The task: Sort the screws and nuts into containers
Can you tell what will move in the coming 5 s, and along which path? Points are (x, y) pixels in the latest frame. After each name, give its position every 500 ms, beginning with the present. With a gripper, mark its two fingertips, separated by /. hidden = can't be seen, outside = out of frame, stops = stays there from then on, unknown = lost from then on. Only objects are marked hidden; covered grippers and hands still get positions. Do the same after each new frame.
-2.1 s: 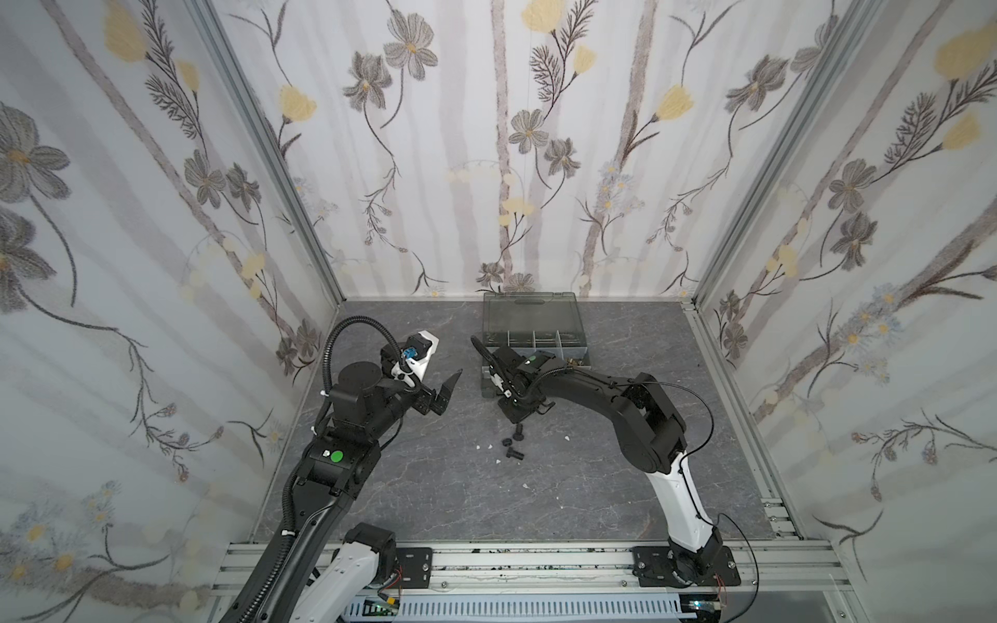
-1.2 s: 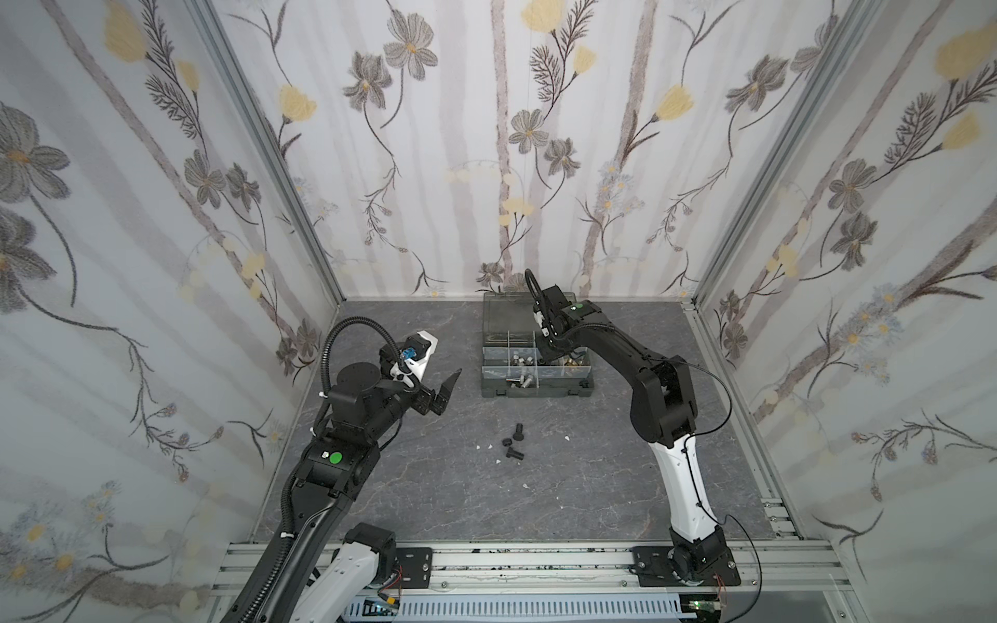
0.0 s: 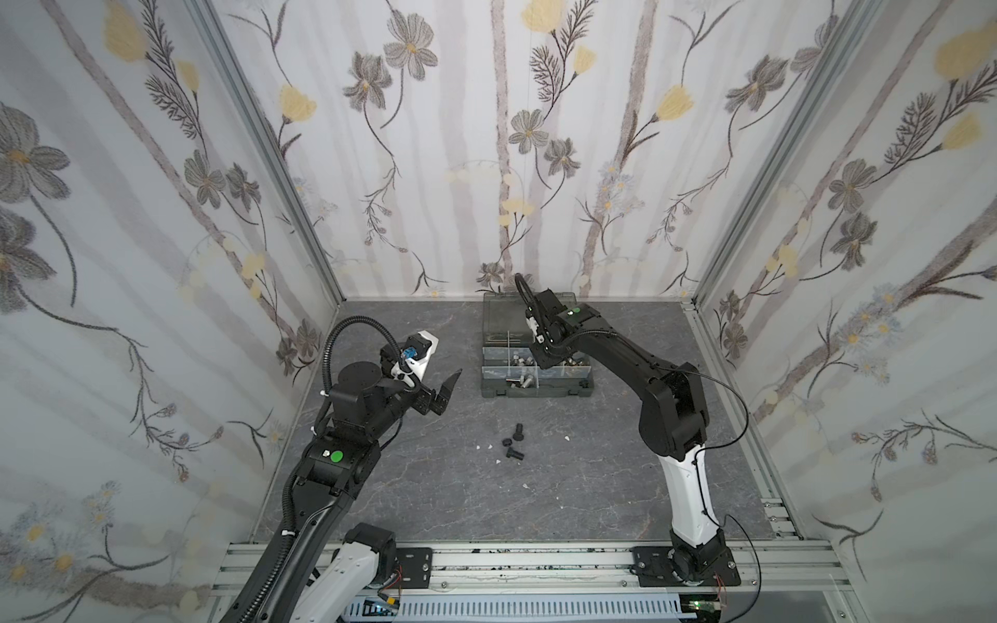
black bolt: (517, 431) (517, 431) hidden hidden hidden hidden hidden hidden hidden hidden (578, 382)
right gripper: (539, 366)/(548, 363) (518, 418)/(528, 415) (513, 434)/(523, 431) (524, 418)/(532, 415) (550, 389)/(558, 387) (573, 371)/(580, 370) (572, 375)/(580, 373) (572, 381)/(580, 379) (569, 379)/(578, 377) (552, 390)/(562, 387) (502, 441)/(513, 436)

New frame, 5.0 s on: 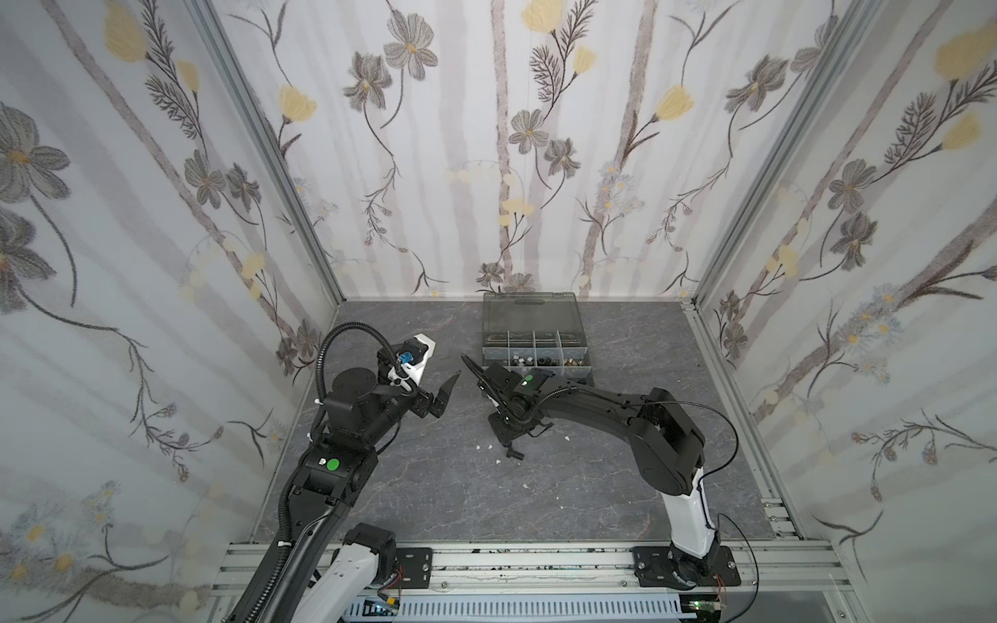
black nut: (506, 442) hidden hidden hidden hidden hidden (547, 361) stops
right gripper: (502, 441)/(513, 436) (502, 445)/(511, 441) (503, 447)/(511, 442) (517, 415)/(524, 412) (536, 368)/(544, 366) (542, 360)/(550, 358) (542, 359)/(551, 357) (534, 399)/(542, 393) (522, 443)/(528, 433) (511, 462)/(516, 452) (513, 461)/(516, 453)

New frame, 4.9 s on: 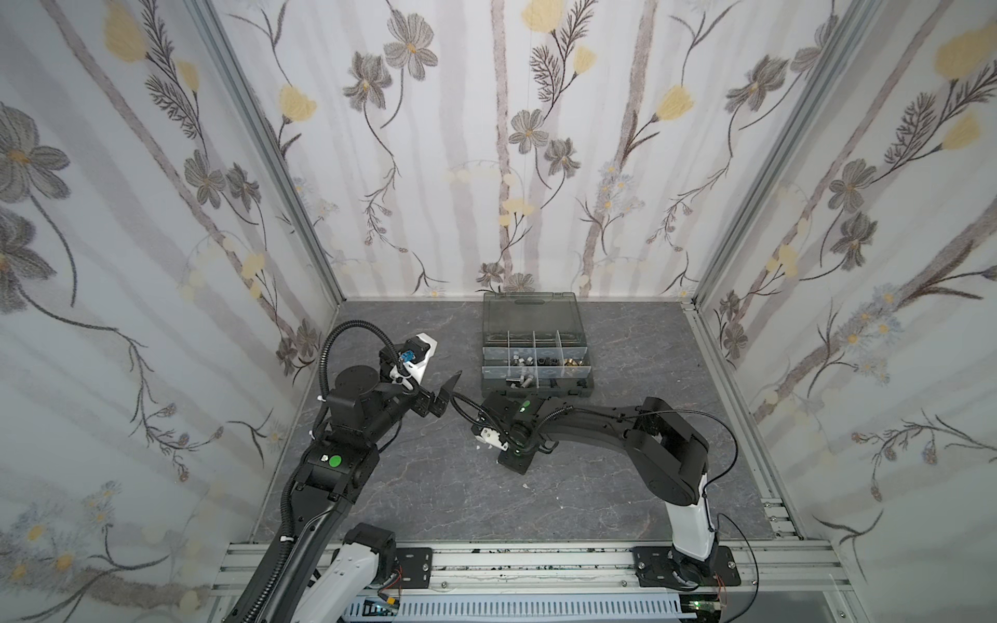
left gripper: (461, 371)/(427, 346) (461, 371)/(427, 346) (461, 371)/(427, 346) (461, 371)/(427, 346) (461, 372)/(428, 346) (461, 372)/(428, 346) (457, 365)/(423, 342) (451, 355)/(414, 337) (437, 333)/(398, 325) (418, 359)/(380, 358) (397, 364)/(360, 371)
right gripper: (513, 461)/(516, 453) (527, 436)/(531, 429) (547, 401)/(552, 395) (565, 372)/(571, 367) (571, 381)/(577, 377) (571, 383)/(579, 377) (579, 374)/(586, 365) (591, 362)/(595, 348) (627, 368)/(633, 347) (639, 362)/(666, 358) (643, 364)/(679, 369)

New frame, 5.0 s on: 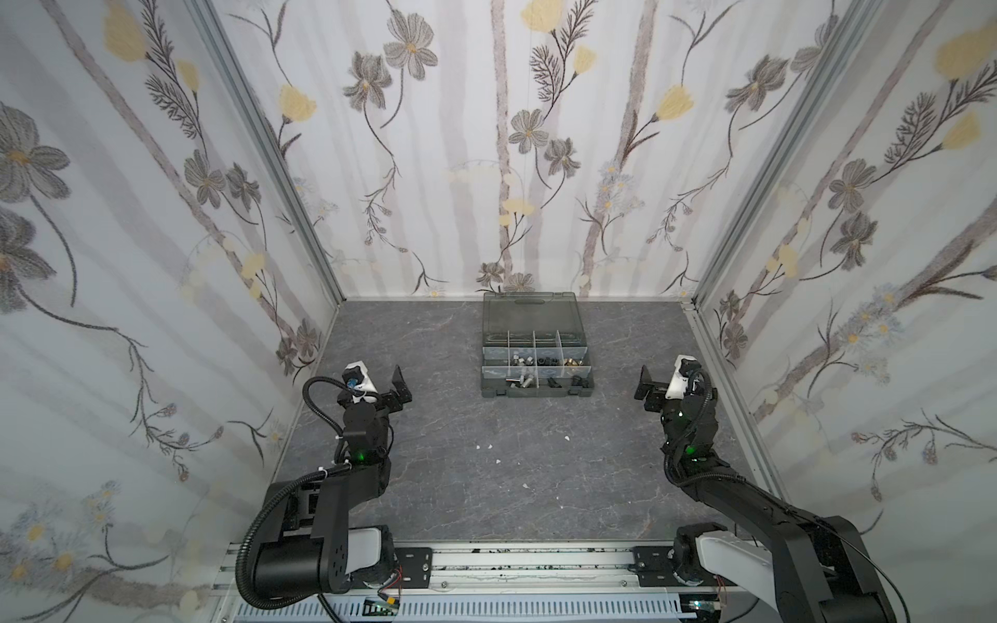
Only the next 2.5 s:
left gripper: (397, 364)/(360, 371) (405, 394)/(368, 399) (409, 365)/(372, 369) (416, 371)/(379, 371) stops

